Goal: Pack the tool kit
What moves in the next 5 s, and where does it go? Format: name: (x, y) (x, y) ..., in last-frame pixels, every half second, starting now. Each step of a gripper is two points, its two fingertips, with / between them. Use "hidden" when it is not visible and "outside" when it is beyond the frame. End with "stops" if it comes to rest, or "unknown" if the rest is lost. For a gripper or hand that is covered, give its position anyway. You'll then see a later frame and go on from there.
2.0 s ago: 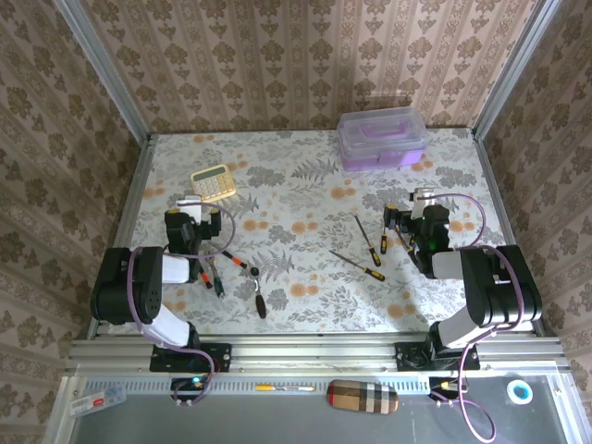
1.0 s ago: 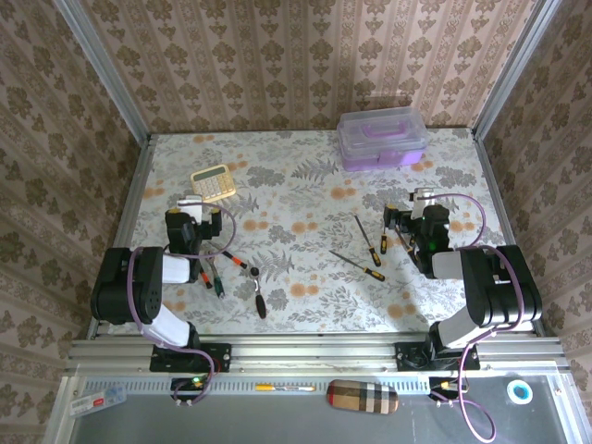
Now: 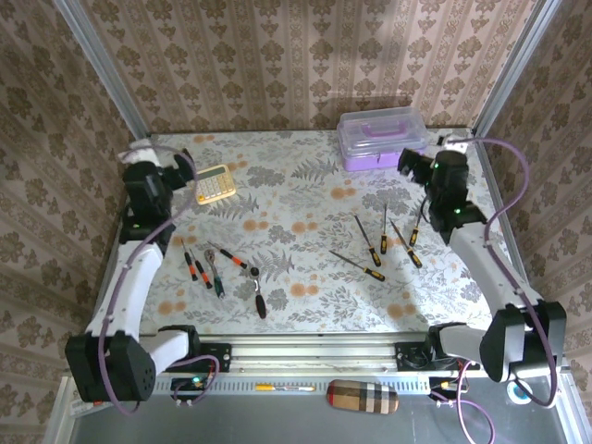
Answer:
purple toolbox with clear lid: (382, 139) (382, 139) (382, 139) (379, 139) (366, 143) (317, 172) (294, 201) (293, 212) (295, 212) stops
robot's left gripper: (143, 166)/(178, 153) (139, 186)/(153, 157) (191, 168)/(212, 146) (202, 172)/(225, 154) (201, 174)/(225, 157) (201, 173)/(226, 157) (223, 174)/(250, 164) (264, 188)/(294, 192) (268, 200)/(295, 206) (273, 207)/(297, 211) (271, 195)/(299, 198)
robot's right gripper: (412, 152)/(446, 163) (411, 153)/(429, 177) (398, 132)/(411, 156) (389, 133)/(401, 153) (372, 138)/(385, 153) (331, 157)/(348, 164) (306, 198)/(325, 195) (343, 192)/(366, 195) (340, 224)/(356, 234) (332, 215)/(342, 227) (329, 210)/(339, 223)

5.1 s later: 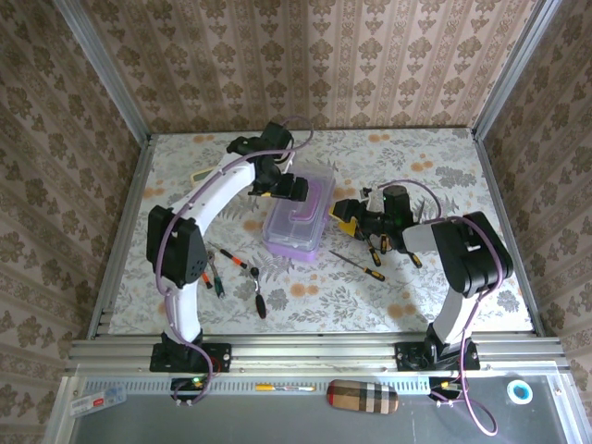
purple toolbox with clear lid: (299, 212) (297, 211) (296, 211) (296, 210) (296, 210) (297, 209) (299, 207) (299, 205) (298, 205) (306, 197) (316, 189)
robot's left gripper: (272, 194)/(300, 198) (277, 201)/(298, 205) (274, 201)/(294, 202) (274, 200)/(294, 202) (274, 200)/(294, 202) (274, 200)/(294, 202) (280, 198)/(300, 200) (276, 195)/(296, 198) (276, 195)/(297, 197) (281, 192)/(302, 189) (293, 183)/(312, 177)
robot's right gripper: (329, 211)/(338, 224) (328, 213)/(336, 226) (324, 212)/(328, 226) (321, 206)/(323, 220) (320, 205)/(322, 219) (322, 201)/(323, 217) (332, 198)/(334, 215) (343, 179)/(342, 191) (341, 195)/(341, 208) (340, 200)/(347, 212) (343, 197)/(353, 208)

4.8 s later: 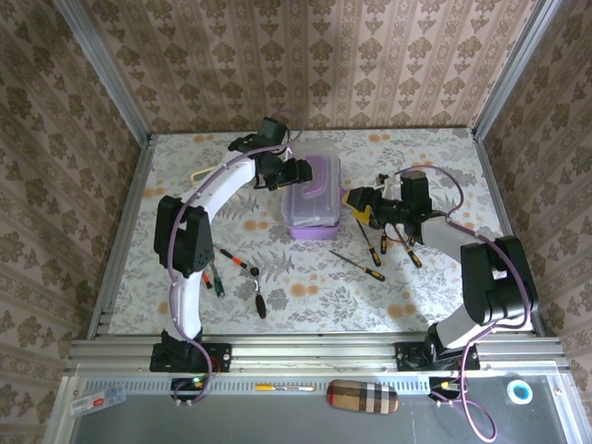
purple toolbox with clear lid: (313, 190) (320, 187) (322, 185) (322, 183) stops
robot's left gripper: (288, 185)/(308, 180) (295, 183)/(314, 176) (296, 182)/(312, 174) (290, 181)/(315, 171) (248, 192)/(275, 181) (235, 207)/(261, 196) (229, 217)/(255, 205) (227, 212)/(255, 202) (246, 208)/(279, 210) (277, 202)/(311, 213) (281, 190)/(316, 200)
robot's right gripper: (343, 200)/(353, 211) (339, 187)/(350, 198) (334, 184)/(345, 195) (328, 177)/(338, 188) (321, 173)/(333, 183) (311, 168)/(324, 177) (297, 170)/(310, 178) (295, 170)/(308, 178) (297, 168)/(311, 176) (300, 163)/(314, 172) (306, 150)/(318, 162)

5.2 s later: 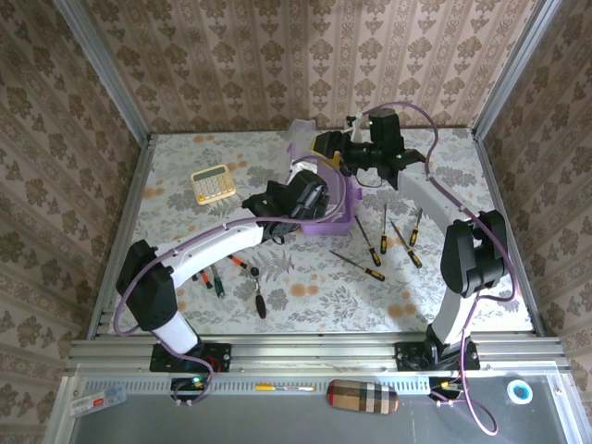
purple toolbox with clear lid: (320, 179) (320, 179) (318, 180) (313, 182) (306, 187) (300, 192) stops
robot's left gripper: (281, 189)/(316, 199) (288, 186)/(313, 194) (288, 187)/(309, 193) (279, 189)/(300, 194) (250, 201)/(273, 201) (238, 217)/(259, 215) (227, 209)/(254, 206) (194, 238)/(227, 229) (181, 277)/(210, 261) stops
robot's right gripper: (311, 147)/(323, 159) (363, 164)/(376, 175) (347, 197)/(361, 205) (345, 203)/(353, 206) (344, 203)/(350, 205) (345, 206)/(351, 207) (339, 208)/(351, 212) (343, 193)/(361, 196) (279, 263)/(297, 256) (256, 276)/(273, 268) (253, 285)/(265, 279)

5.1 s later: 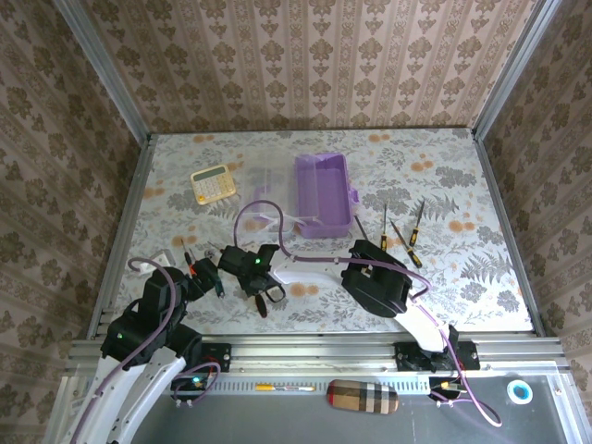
black-handled ratchet wrench: (259, 293) (264, 285) (269, 276) (303, 235) (335, 194) (330, 191) (325, 194) (325, 196) stops
robot's left gripper: (179, 281)/(207, 264) (178, 281)/(206, 264) (173, 270)/(202, 252) (175, 269)/(205, 251) (227, 260)/(251, 250) (239, 255)/(260, 248) (229, 256)/(252, 248) (214, 257)/(239, 247) (200, 257)/(227, 244) (170, 262)/(200, 243) (138, 259)/(167, 231)
robot's right gripper: (253, 284)/(265, 279) (261, 282)/(263, 281) (260, 264)/(263, 263) (289, 221)/(291, 220) (335, 176)/(338, 176) (329, 182)/(331, 182) (324, 185)/(326, 186) (321, 186)/(328, 186) (323, 171)/(332, 172) (275, 208)/(288, 205) (230, 264)/(246, 255)

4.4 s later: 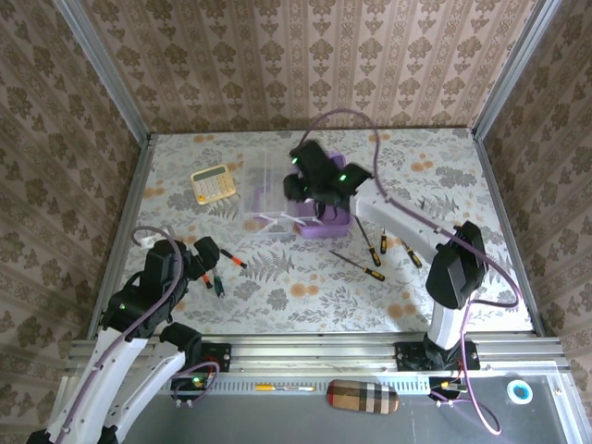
green-handled ratchet wrench: (215, 274) (215, 274) (215, 274) (215, 274) (216, 274) (221, 275) (227, 275) (231, 276) (232, 276) (253, 255) (280, 217)
robot's left gripper: (177, 262)/(208, 244) (139, 261)/(168, 234) (149, 262)/(177, 236) (155, 267)/(181, 242) (156, 268)/(182, 243) (156, 268)/(183, 243) (158, 266)/(184, 241) (158, 265)/(184, 241) (159, 260)/(185, 236) (160, 260)/(185, 236) (206, 241)/(225, 225)
robot's right gripper: (291, 186)/(304, 185) (233, 257)/(248, 250) (216, 267)/(231, 258) (213, 276)/(227, 267) (214, 276)/(224, 270) (227, 274)/(232, 271) (230, 283)/(239, 274) (236, 282)/(240, 278) (233, 278)/(237, 274) (247, 269)/(250, 266) (274, 228)/(278, 226)

